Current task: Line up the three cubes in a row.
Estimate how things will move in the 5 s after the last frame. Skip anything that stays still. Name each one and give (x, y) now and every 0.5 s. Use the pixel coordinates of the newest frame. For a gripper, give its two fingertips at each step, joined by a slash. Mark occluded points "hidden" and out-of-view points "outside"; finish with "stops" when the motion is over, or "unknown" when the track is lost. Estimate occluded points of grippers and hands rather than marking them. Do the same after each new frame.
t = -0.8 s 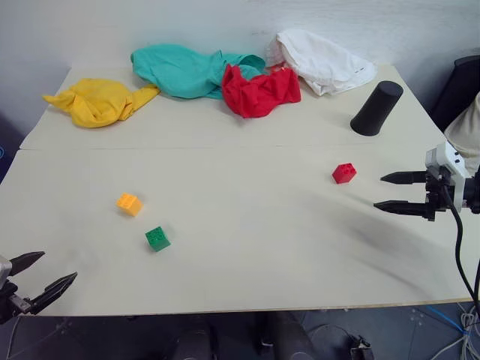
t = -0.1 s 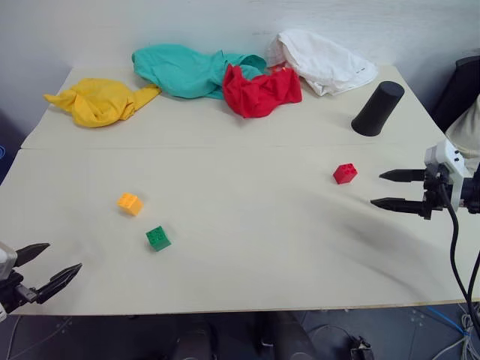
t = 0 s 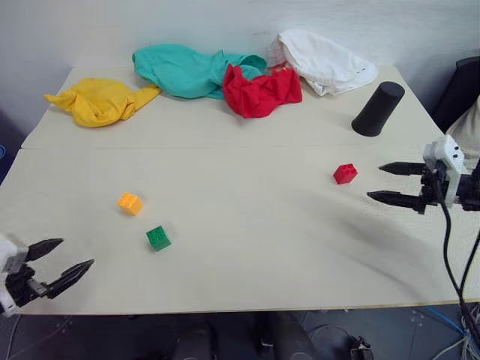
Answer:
red cube: (344, 173) (344, 173) (344, 173) (339, 172) (311, 213) (288, 245) (289, 246) stops
green cube: (157, 238) (157, 238) (157, 238) (157, 238) (159, 238) (159, 238) (160, 237) (163, 236) (160, 236) (178, 237) (216, 243)
orange cube: (130, 204) (130, 204) (130, 204) (130, 204) (131, 204) (131, 203) (133, 202) (136, 200) (132, 202) (135, 201) (138, 199)
left gripper: (64, 239)/(95, 259) (179, 175)/(187, 215) (211, 171)/(215, 215) (213, 172)/(215, 216) (213, 195)/(212, 240) (200, 212)/(200, 255) (138, 219)/(152, 252) (123, 230)/(141, 259) (157, 222)/(169, 245) (187, 228)/(192, 245) (226, 237)/(228, 255)
right gripper: (378, 168)/(366, 193) (370, 153)/(341, 161) (349, 165)/(325, 171) (345, 167)/(326, 174) (310, 205)/(302, 221) (282, 233)/(284, 259) (291, 213)/(298, 249) (300, 194)/(309, 234) (299, 195)/(310, 238) (302, 202)/(311, 246) (307, 214)/(316, 259)

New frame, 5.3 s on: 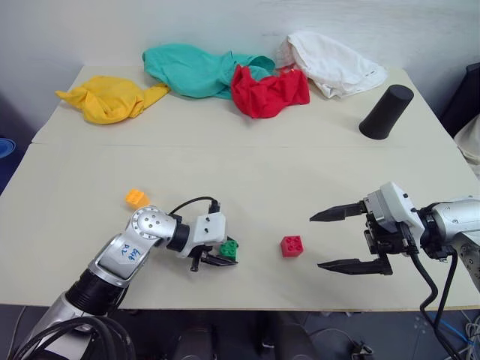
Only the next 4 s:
orange cube: (137, 200) (135, 200) (131, 203) (134, 201) (134, 200) (139, 207) (163, 240) (173, 245) (173, 246)
left gripper: (239, 245)/(239, 263) (238, 240)/(239, 272) (145, 227)/(160, 256) (123, 218)/(143, 238) (131, 202)/(148, 216) (142, 201)/(155, 212) (175, 236)/(174, 253) (182, 237)/(177, 259) (171, 229)/(163, 265)
right gripper: (309, 220)/(317, 265) (306, 214)/(313, 259) (301, 200)/(309, 243) (296, 198)/(305, 240) (293, 196)/(301, 239) (293, 197)/(300, 239) (303, 206)/(310, 249) (315, 217)/(321, 260) (323, 222)/(331, 265)

